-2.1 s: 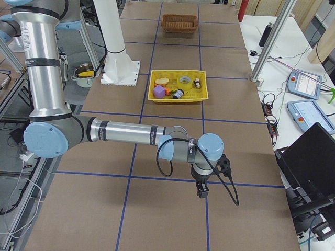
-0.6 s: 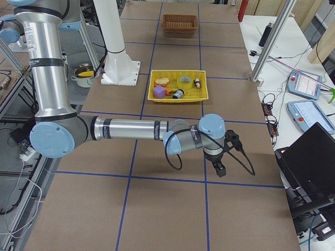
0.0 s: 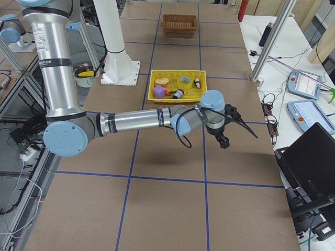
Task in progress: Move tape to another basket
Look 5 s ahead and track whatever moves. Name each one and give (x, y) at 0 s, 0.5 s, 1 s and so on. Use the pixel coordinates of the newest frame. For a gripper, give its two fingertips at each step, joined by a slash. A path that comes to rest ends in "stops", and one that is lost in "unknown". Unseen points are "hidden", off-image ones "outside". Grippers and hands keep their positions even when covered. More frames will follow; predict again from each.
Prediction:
yellow tape roll: (185, 83) (185, 83) (185, 83) (185, 83) (185, 83) (185, 83) (185, 82) (188, 74) (191, 65) (194, 57) (199, 49)
robot's left gripper: outside outside outside outside outside outside outside/(194, 1) outside/(194, 1) outside/(199, 1) (205, 4)/(200, 8) (206, 14)/(202, 16)
robot's right gripper: (210, 123)/(221, 136) (198, 92)/(207, 103) (190, 80)/(198, 89) (184, 78)/(190, 86) (182, 80)/(187, 88) (184, 82)/(188, 89) (186, 85)/(187, 87) (189, 81)/(191, 83) (194, 71)/(195, 73) (196, 60)/(197, 62) (200, 52)/(202, 54)

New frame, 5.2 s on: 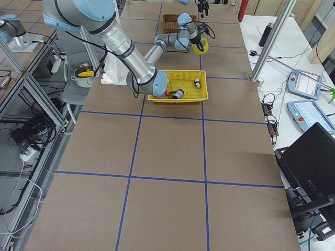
yellow tape roll: (200, 46) (200, 41) (199, 38) (199, 36) (199, 34) (198, 34) (197, 34) (196, 33) (195, 29) (194, 25) (193, 21)
robot's left gripper: (206, 16)/(202, 18) (204, 26)/(200, 26) (202, 29)/(197, 28) (201, 29)/(196, 28) (200, 29)/(196, 27) (199, 30)/(195, 29) (198, 30)/(195, 29) (198, 30)/(195, 29) (199, 29)/(197, 28) (200, 24)/(198, 24) (196, 19)/(194, 18)
robot's right gripper: (202, 50)/(203, 51) (201, 43)/(202, 45) (201, 42)/(202, 44) (200, 39)/(201, 41) (199, 36)/(200, 39) (198, 37)/(199, 39) (195, 35)/(197, 39) (190, 33)/(195, 43) (193, 37)/(197, 47) (209, 54)/(213, 64) (223, 68)/(228, 78)

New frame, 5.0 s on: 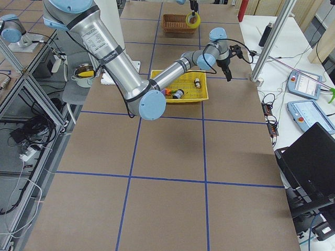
yellow tape roll: (193, 20) (189, 19) (185, 17) (183, 16) (183, 17) (183, 18) stops
robot's left gripper: (195, 18)/(193, 17) (190, 13)/(189, 12) (185, 14)/(184, 14) (184, 15)/(183, 15) (184, 15)/(183, 15) (184, 14)/(182, 14) (187, 10)/(185, 9) (196, 0)/(194, 1) outside outside outside
robot's right gripper: (224, 70)/(228, 80) (229, 91)/(236, 101) (227, 116)/(237, 129) (221, 138)/(231, 153) (203, 163)/(210, 181) (197, 171)/(204, 190) (197, 171)/(204, 190) (197, 172)/(203, 191) (196, 172)/(202, 192) (195, 173)/(201, 193) (193, 174)/(199, 194)

